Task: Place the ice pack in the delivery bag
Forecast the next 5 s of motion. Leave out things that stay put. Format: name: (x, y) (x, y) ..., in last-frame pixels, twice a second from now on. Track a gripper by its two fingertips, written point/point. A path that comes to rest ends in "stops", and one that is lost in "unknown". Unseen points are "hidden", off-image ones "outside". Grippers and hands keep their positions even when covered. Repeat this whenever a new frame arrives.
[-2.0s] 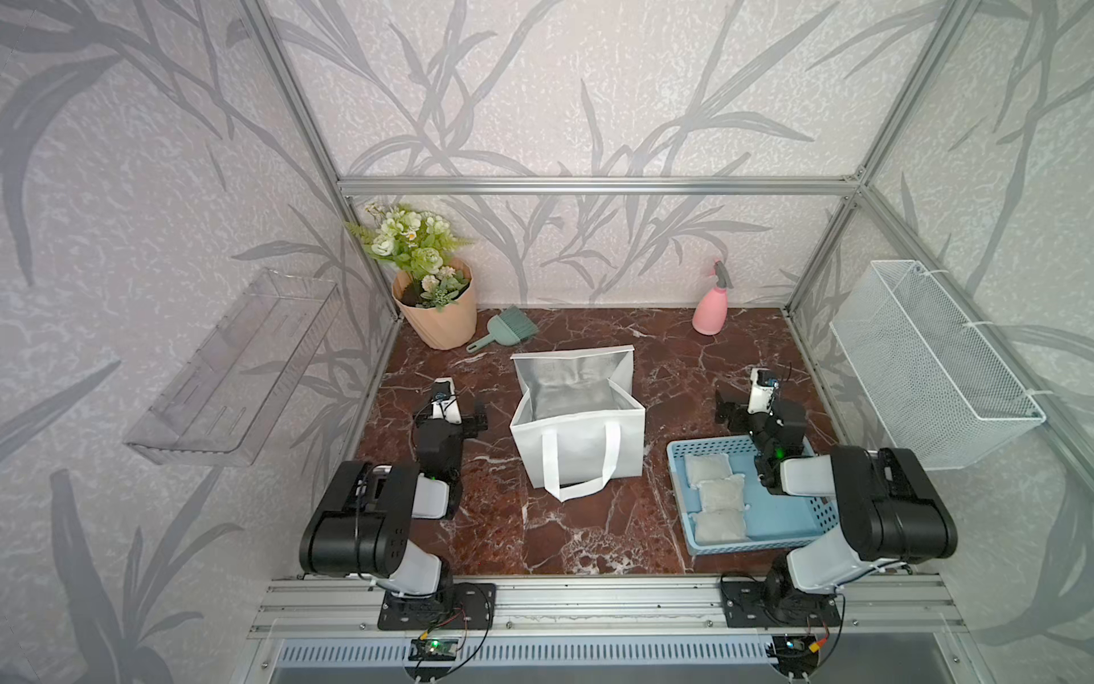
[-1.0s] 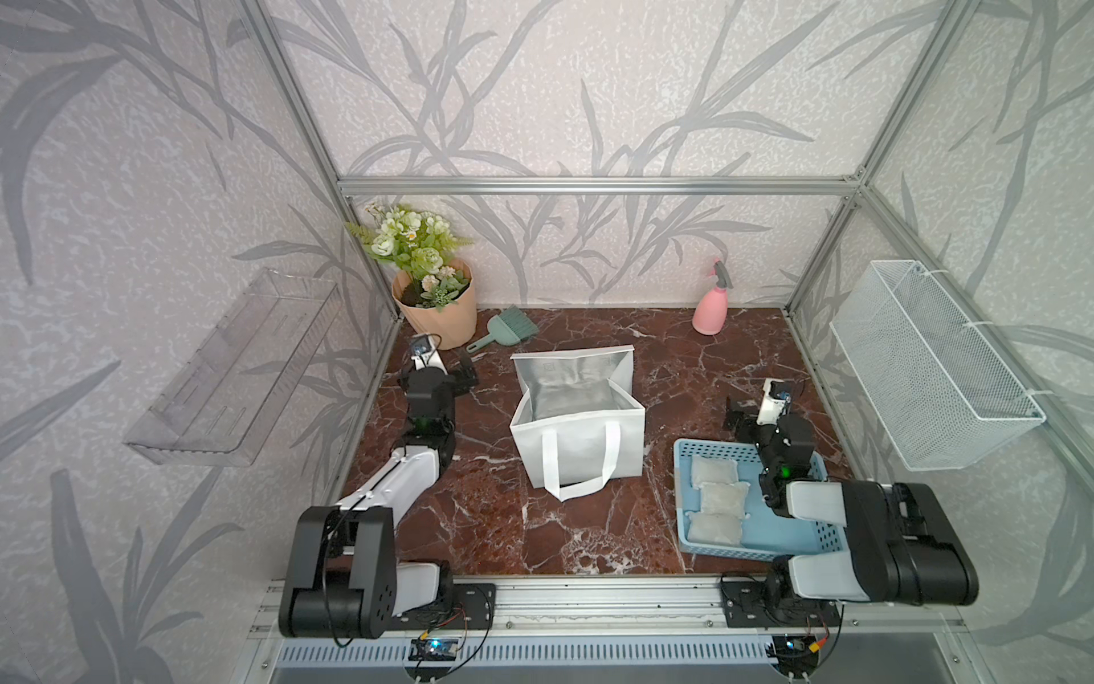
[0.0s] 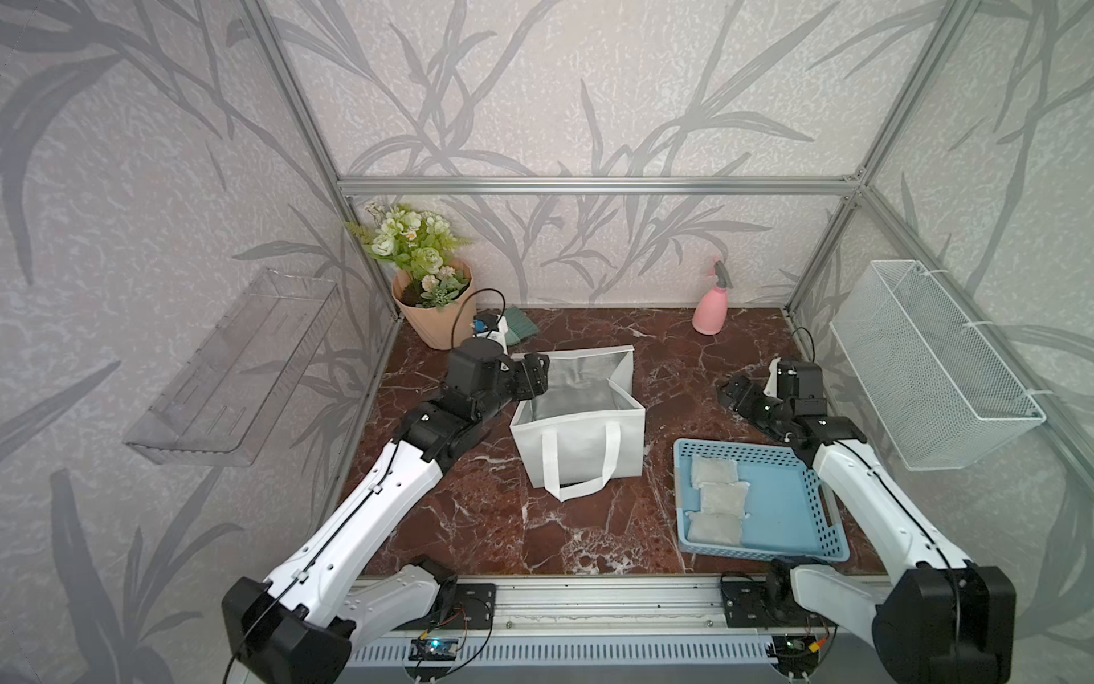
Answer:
blue plastic basket: (757, 499) (757, 499) (757, 499) (756, 496) (748, 477) (724, 444) stops
white ice pack: (723, 499) (723, 499) (723, 499) (722, 497) (719, 483) (709, 458) (709, 458) (707, 460) (707, 465) (713, 464) (724, 443)
white ice pack: (713, 472) (713, 472) (713, 472) (711, 470) (699, 462) (683, 451) stops
white ice pack: (714, 528) (714, 528) (714, 528) (717, 526) (728, 514) (735, 485) stops
robot's left gripper: (510, 364)/(544, 358) (523, 381)/(542, 378) (530, 387)/(534, 387) stops
robot's right gripper: (719, 388)/(753, 412) (724, 378)/(747, 408) (708, 439)/(752, 458) (718, 478)/(757, 514) (726, 451)/(760, 485) (697, 383)/(732, 406) (699, 443)/(730, 463) (693, 443)/(720, 463) (702, 453)/(723, 469) (703, 454)/(725, 470) (718, 430)/(742, 444)

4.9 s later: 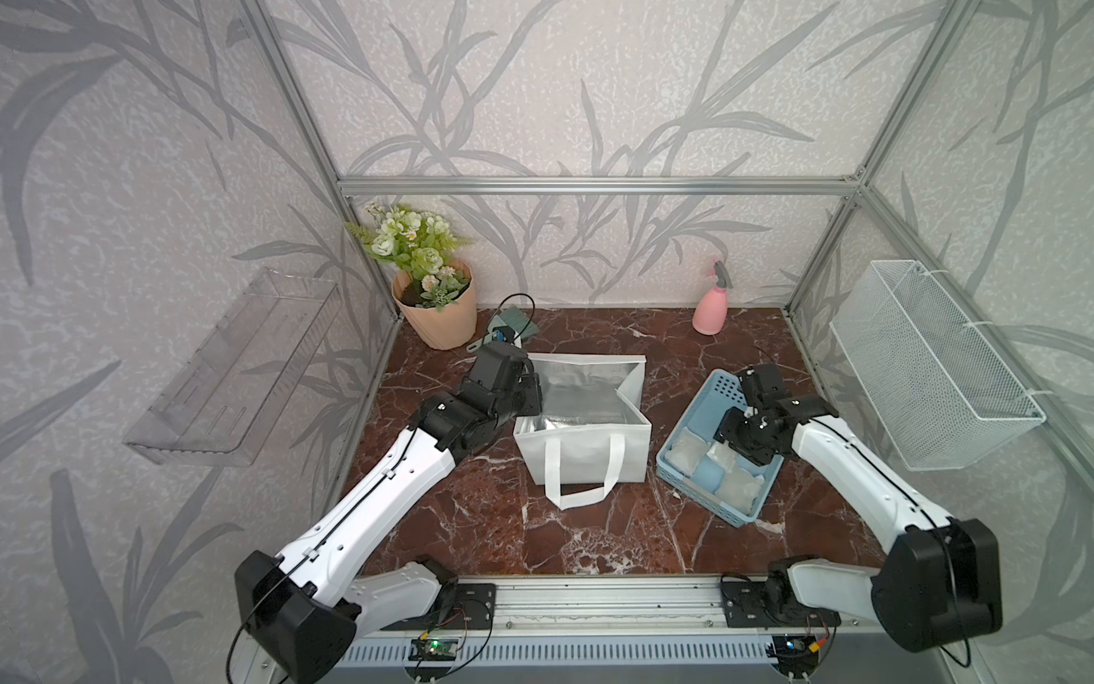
white insulated delivery bag: (583, 422) (585, 423) (589, 426) (590, 427) (587, 425) (601, 420) (622, 424) (607, 421) (590, 409) (572, 397) (559, 388)
white ice pack: (725, 453) (692, 413) (625, 412) (576, 410) hidden hidden hidden hidden hidden hidden hidden
robot's right gripper: (717, 437)/(740, 451) (671, 355)/(693, 355) (564, 388)/(579, 373) (570, 431)/(583, 414) (567, 435)/(590, 409) (625, 380)/(667, 357) (631, 384)/(670, 374) (577, 382)/(609, 370) (618, 346)/(656, 336) (696, 409)/(737, 420) (691, 444)/(726, 464)

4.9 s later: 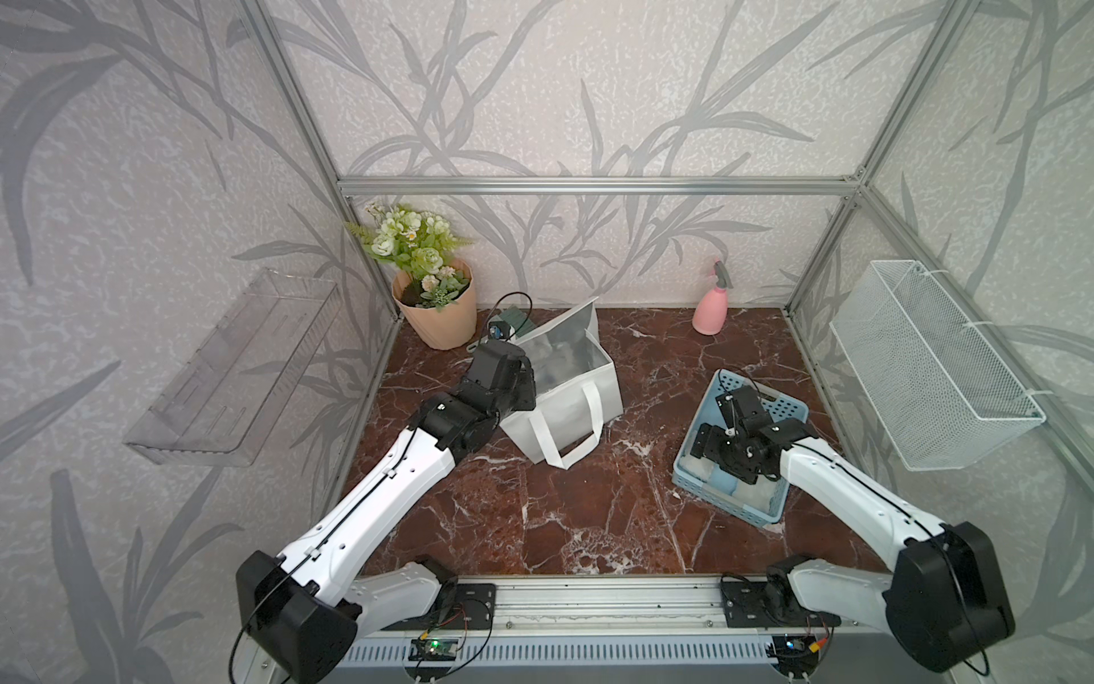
white ice pack: (699, 460) (700, 460) (701, 460) (664, 392) (628, 325) (579, 342) (564, 381) (558, 395) (553, 401) stops
robot's right gripper: (695, 448)/(731, 466) (687, 448)/(722, 469) (694, 448)/(715, 461) (718, 419)/(738, 428) (635, 330)/(653, 323) (564, 347)/(575, 332) (559, 419)/(567, 400) (553, 398)/(564, 382) (552, 404)/(566, 385) (551, 397)/(574, 370) (652, 363)/(694, 350)

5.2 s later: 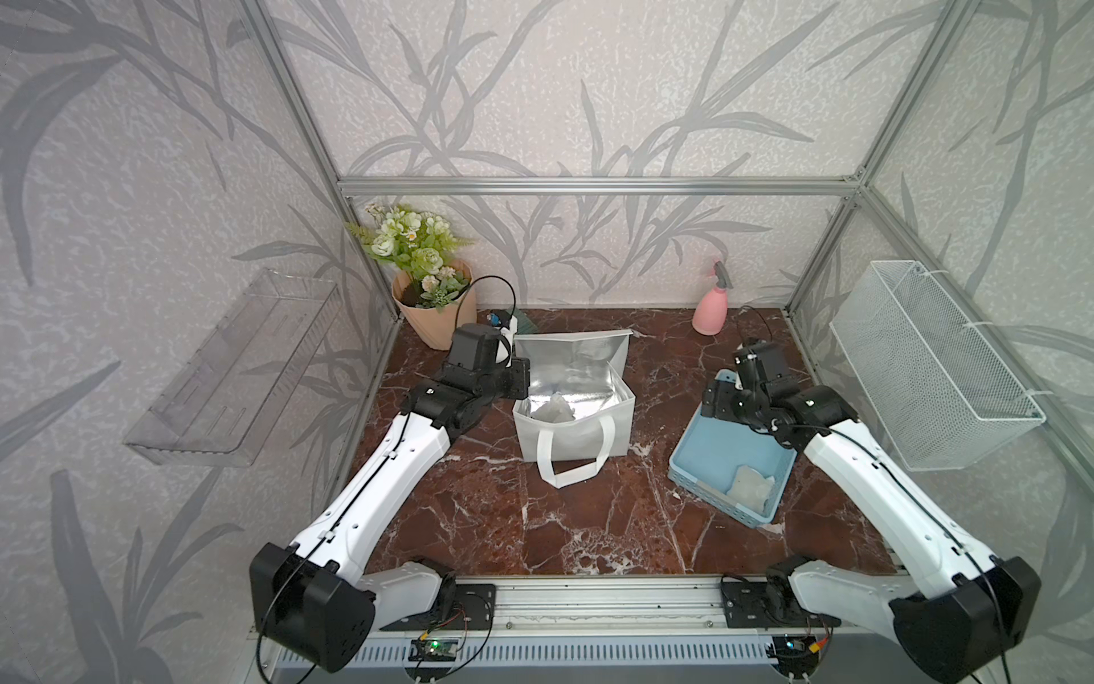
white ice pack: (750, 487) (750, 488) (749, 489) (723, 474) (723, 475) (722, 472) (725, 461) (706, 406) (604, 345) hidden hidden
robot's right gripper: (702, 396)/(745, 404) (727, 450)/(768, 478) (725, 464)/(762, 495) (695, 424)/(733, 450) (694, 462)/(737, 475) (702, 471)/(731, 477) (713, 460)/(731, 464) (713, 411)/(730, 415) (598, 350)/(610, 341) (555, 404)/(561, 390) (562, 427)/(570, 407)

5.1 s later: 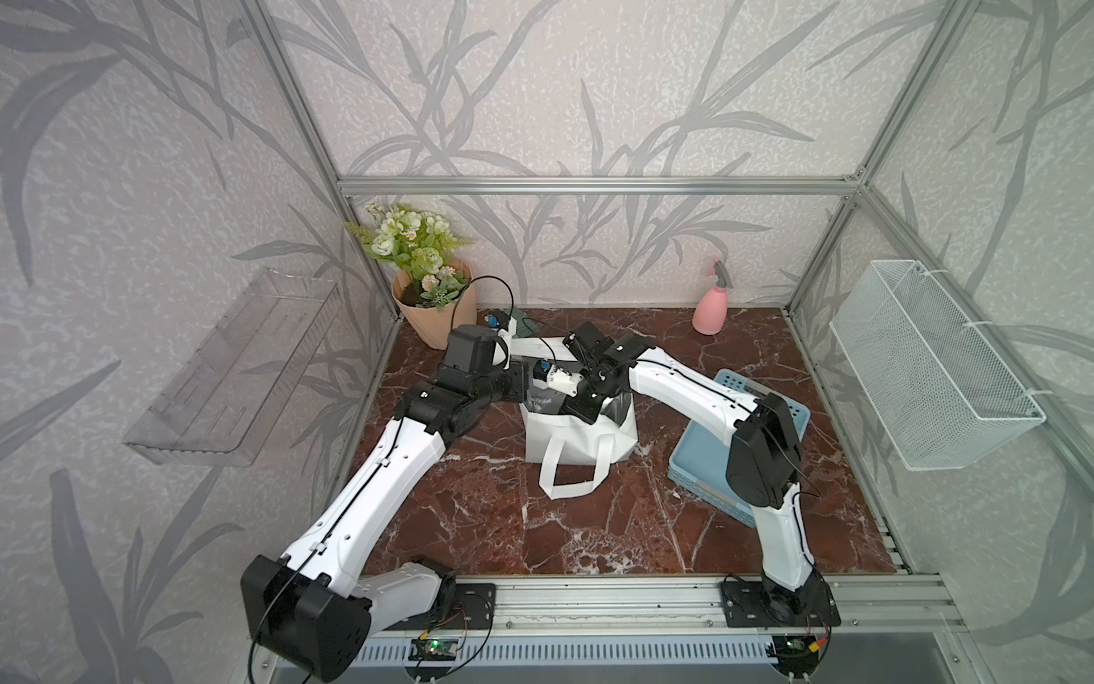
white insulated delivery bag: (576, 409) (575, 406) (575, 404) (576, 403) (583, 397) (593, 391) stops
robot's left gripper: (524, 370)/(525, 370) (524, 370)/(525, 370) (525, 369)/(526, 370) (525, 370)/(527, 370) (539, 382)/(540, 382) (547, 393)/(565, 385) (521, 355)/(551, 357) (541, 354)/(563, 362) (533, 356)/(548, 363) (535, 355)/(545, 359) (542, 353)/(546, 355)
robot's right gripper: (561, 427)/(571, 405) (557, 398)/(571, 372) (593, 373)/(621, 350) (615, 374)/(635, 366) (634, 353)/(635, 353) (621, 330)/(623, 330) (623, 333)/(642, 326) (629, 366)/(648, 359) (630, 366)/(650, 361) (628, 368)/(648, 362) (620, 374)/(640, 367)

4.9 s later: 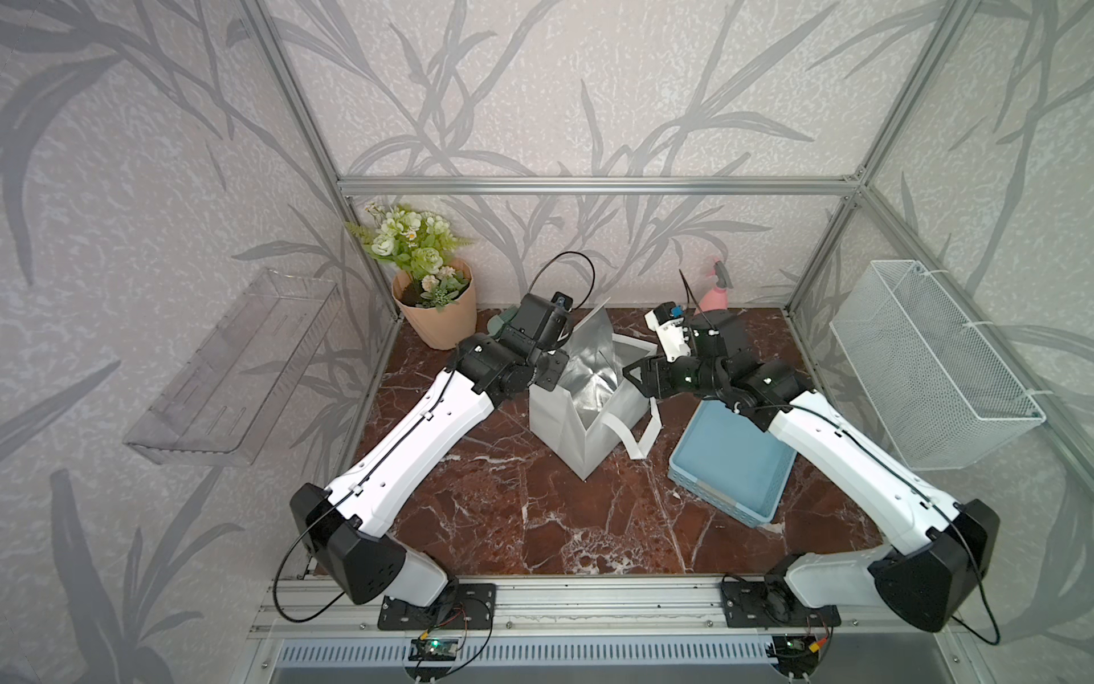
robot's right gripper: (623, 372)/(642, 366) (590, 393)/(607, 380) (548, 396)/(560, 380) (546, 380)/(554, 370) (544, 371)/(551, 363) (546, 368)/(552, 362) (545, 370)/(549, 365) (547, 366)/(548, 365) (551, 365)/(552, 364) (548, 374)/(556, 365) (543, 374)/(549, 367)

